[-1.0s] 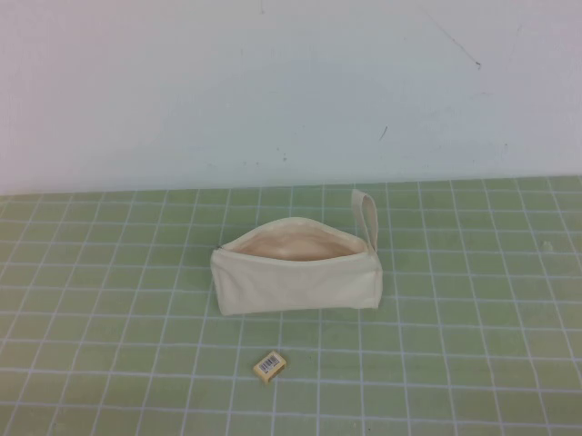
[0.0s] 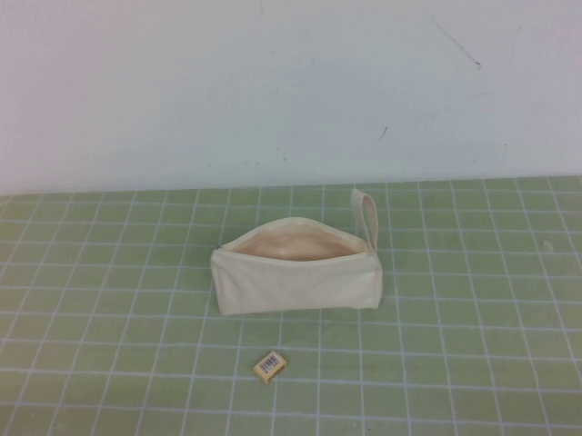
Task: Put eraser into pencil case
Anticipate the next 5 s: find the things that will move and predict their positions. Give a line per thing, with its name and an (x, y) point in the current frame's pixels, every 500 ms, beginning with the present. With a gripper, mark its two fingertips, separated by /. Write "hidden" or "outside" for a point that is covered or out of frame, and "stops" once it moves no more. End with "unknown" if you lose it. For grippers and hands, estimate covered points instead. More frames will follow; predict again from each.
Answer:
robot's left gripper: outside outside outside outside (176, 308)/(176, 308) (241, 365)/(252, 375) (260, 357)/(286, 378) (267, 371)/(279, 381) (313, 214)/(328, 223) (304, 214)/(329, 231) (257, 38)/(257, 39)

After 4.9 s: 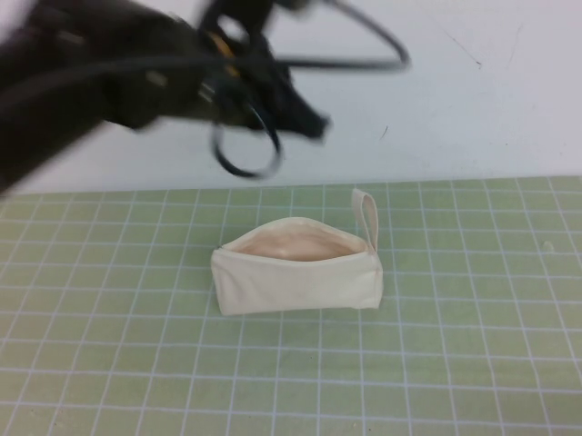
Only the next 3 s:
robot's left gripper: (280, 97)/(281, 97) (123, 140)/(124, 140) (96, 413)/(96, 413) (33, 406)/(33, 406) outside stops

